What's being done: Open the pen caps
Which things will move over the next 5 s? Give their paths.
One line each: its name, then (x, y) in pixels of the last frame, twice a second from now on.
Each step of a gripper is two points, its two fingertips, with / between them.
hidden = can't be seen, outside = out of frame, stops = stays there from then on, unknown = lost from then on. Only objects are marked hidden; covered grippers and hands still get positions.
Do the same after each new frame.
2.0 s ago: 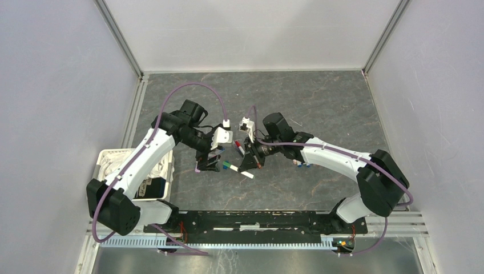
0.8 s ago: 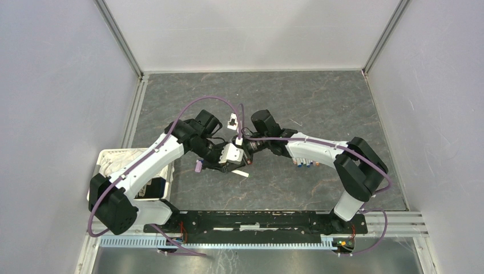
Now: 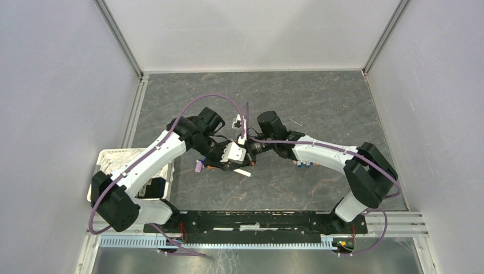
white marker with green tip: (237, 170) (261, 177) (284, 163) (287, 161) stops
robot's left gripper: (226, 166)/(226, 168) (211, 148)/(211, 149) (216, 152)/(216, 153) (216, 145)/(217, 149) (214, 121)/(222, 135) (202, 98)/(216, 117) (181, 93)/(199, 108) (171, 98)/(189, 114) (179, 111)/(195, 126) (183, 113)/(199, 127) (194, 122)/(207, 137)
robot's right gripper: (230, 169)/(230, 169) (252, 182)/(252, 182) (280, 157)/(280, 157) (284, 155)/(286, 154) (280, 152)/(289, 150) (262, 140)/(279, 136) (247, 151)/(252, 148) (247, 153)/(253, 149) (244, 153)/(251, 148) (245, 155)/(250, 151) (248, 152)/(249, 151)

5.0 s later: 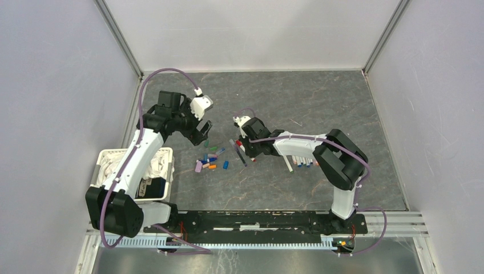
white marker with red tip: (246, 151) (240, 157) (238, 174) (238, 172) (239, 172) (259, 181) (279, 166) (284, 162) stops
red marker cap: (239, 143) (231, 150) (227, 168) (226, 168) (225, 168) hidden (214, 159) stops
robot's left gripper: (194, 122)/(207, 137) (218, 141)/(223, 161) (224, 157)/(222, 175) (224, 168)/(224, 170) (224, 169)/(224, 170) (207, 158)/(206, 159) (210, 155)/(211, 157) (213, 158)/(213, 161) (213, 159)/(214, 164) (216, 135)/(219, 144) (204, 126)/(214, 143)
robot's right gripper: (248, 152)/(249, 151) (244, 155)/(244, 155) (241, 174)/(241, 174) (237, 173)/(238, 173) (229, 173)/(229, 173) (248, 182)/(248, 182) (275, 158)/(275, 158) (278, 153)/(281, 153) (281, 153)/(285, 152) (270, 149)/(276, 147) (240, 154)/(247, 150)

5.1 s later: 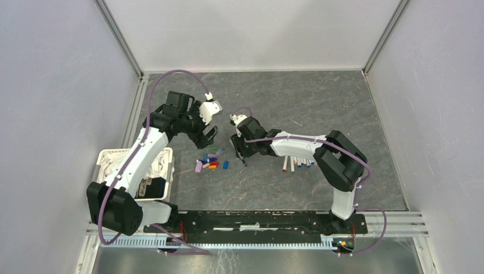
thin dark purple pen: (239, 153) (239, 153) (242, 152) (240, 159) (241, 165) (242, 171) (242, 172) (242, 173) (244, 172) (260, 171) (275, 159)
clear pen cap: (232, 142) (232, 142) (234, 144) (231, 152) (231, 158) (231, 164) (230, 167) (230, 170) hidden hidden hidden
robot's left gripper: (203, 125)/(213, 142) (197, 120)/(210, 136) (206, 126)/(218, 142) (221, 140)/(226, 160) (224, 144)/(227, 163) (226, 154)/(224, 171) (228, 166)/(227, 171) (227, 169)/(227, 170) (227, 169)/(227, 170) (217, 152)/(217, 153) (210, 151)/(210, 152)
robot's right gripper: (237, 155)/(245, 150) (238, 154)/(240, 153) (245, 154)/(245, 154) (238, 158)/(238, 158) (242, 162)/(242, 162) (242, 170)/(242, 170) (239, 171)/(239, 171) (234, 173)/(236, 171) (233, 174)/(233, 174) (250, 172)/(250, 172) (268, 160)/(268, 160)

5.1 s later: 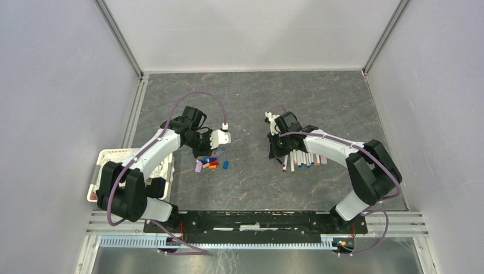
robot's left gripper: (211, 153)/(211, 154) (215, 153)/(215, 154) (215, 151)/(216, 152) (215, 149)/(217, 154) (214, 126)/(219, 137) (178, 106)/(196, 118) (179, 125)/(198, 131) (183, 130)/(201, 134) (178, 134)/(197, 137) (172, 125)/(192, 125) (172, 127)/(192, 127)
robot's right gripper: (271, 156)/(271, 156) (279, 153)/(279, 153) (280, 152)/(280, 151) (278, 151)/(284, 151) (281, 148)/(288, 147) (298, 139)/(314, 139) (332, 141)/(353, 149) (338, 146)/(359, 152) (337, 136)/(359, 142) (331, 131)/(354, 133) (332, 131)/(355, 134)

